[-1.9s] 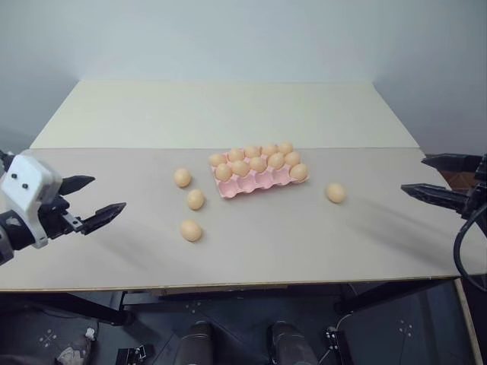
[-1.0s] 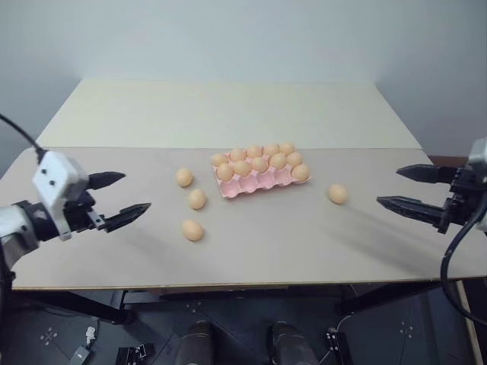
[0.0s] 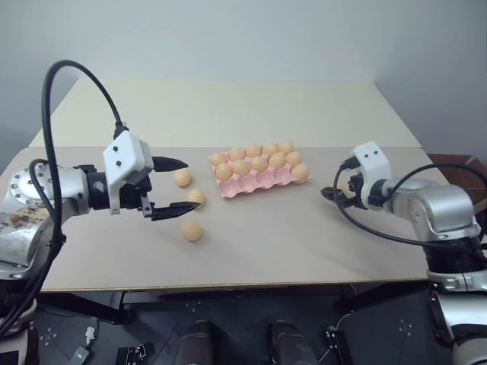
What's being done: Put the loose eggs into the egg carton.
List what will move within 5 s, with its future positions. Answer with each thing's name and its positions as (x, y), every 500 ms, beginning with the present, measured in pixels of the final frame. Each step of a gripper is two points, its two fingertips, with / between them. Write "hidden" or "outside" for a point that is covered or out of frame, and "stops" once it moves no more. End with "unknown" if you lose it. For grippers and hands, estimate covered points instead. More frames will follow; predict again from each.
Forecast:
light brown egg: (336, 193) (336, 192) (317, 181) (299, 169) (284, 165) (281, 173) (287, 174) stops
left gripper: (189, 166)/(202, 204) (186, 171)/(198, 207) (170, 177)/(184, 212) (153, 183)/(171, 217) (144, 187)/(164, 220) (141, 190)/(163, 220) (119, 194)/(149, 220) (130, 207)/(158, 234) (142, 221)/(167, 249) (161, 224)/(182, 248) (174, 222)/(192, 243)
right gripper: (342, 174)/(321, 192) (340, 179)/(320, 195) (321, 170)/(302, 186) (301, 161)/(284, 177) (287, 157)/(271, 172) (295, 155)/(272, 175) (336, 159)/(318, 185) (364, 161)/(350, 193) (392, 163)/(382, 202) (387, 164)/(377, 203) (384, 164)/(374, 205)

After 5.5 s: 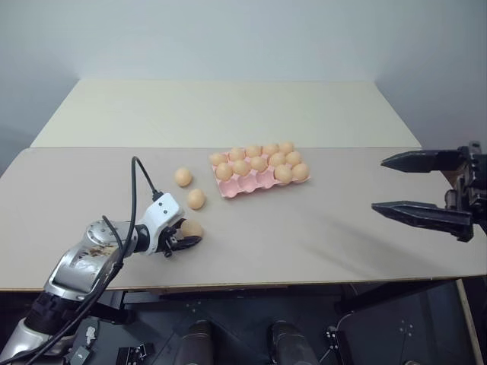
light brown egg: (190, 230) (226, 190) (262, 167) (274, 168) (272, 175) stops
left gripper: (187, 220)/(202, 238) (221, 182)/(237, 201) (256, 160)/(269, 178) (270, 161)/(281, 177) (268, 160)/(282, 180) (255, 142)/(271, 167) (221, 137)/(241, 163) (181, 162)/(206, 187) (149, 192)/(177, 213) (167, 191)/(195, 211) (186, 190)/(212, 209)
right gripper: (380, 163)/(371, 206) (371, 170)/(358, 209) (361, 177)/(346, 215) (356, 175)/(334, 208) (351, 173)/(326, 203) (347, 175)/(323, 204) (343, 177)/(321, 208) (343, 179)/(324, 213) (356, 180)/(343, 215) (351, 180)/(340, 217) (346, 180)/(337, 219)

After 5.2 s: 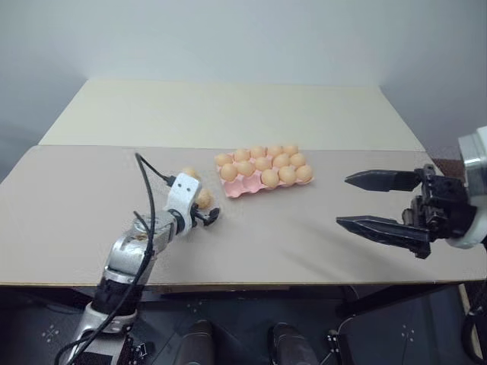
light brown egg: (202, 198) (205, 199) (231, 181) (250, 174) (253, 181) stops
left gripper: (193, 190)/(219, 208) (196, 192)/(216, 204) (223, 175)/(239, 187) (243, 166)/(259, 179) (245, 166)/(263, 181) (209, 162)/(232, 182) (152, 178)/(180, 201) (131, 186)/(161, 211) (142, 180)/(171, 201) (166, 172)/(192, 187) (182, 168)/(205, 180)
right gripper: (344, 180)/(336, 220) (340, 182)/(332, 223) (340, 179)/(329, 218) (339, 178)/(326, 215) (338, 179)/(325, 216) (336, 182)/(322, 218) (342, 183)/(330, 219) (357, 176)/(348, 213) (354, 171)/(344, 208) (345, 166)/(336, 205) (341, 165)/(332, 205)

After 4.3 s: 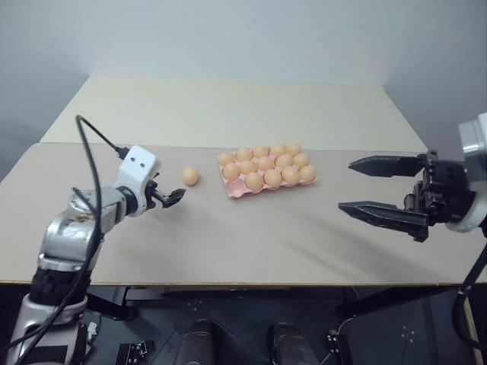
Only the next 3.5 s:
light brown egg: (184, 177) (189, 177) (193, 173) (229, 176) (234, 178) (234, 186) stops
left gripper: (159, 173)/(186, 190) (177, 169)/(202, 183) (187, 166)/(205, 176) (222, 169)/(238, 182) (228, 170)/(243, 183) (219, 166)/(242, 188) (186, 154)/(214, 173) (128, 175)/(164, 186)
right gripper: (348, 167)/(338, 205) (342, 165)/(333, 205) (341, 166)/(331, 205) (346, 168)/(335, 208) (350, 169)/(337, 208) (349, 169)/(337, 208) (347, 172)/(333, 209) (345, 189)/(325, 217)

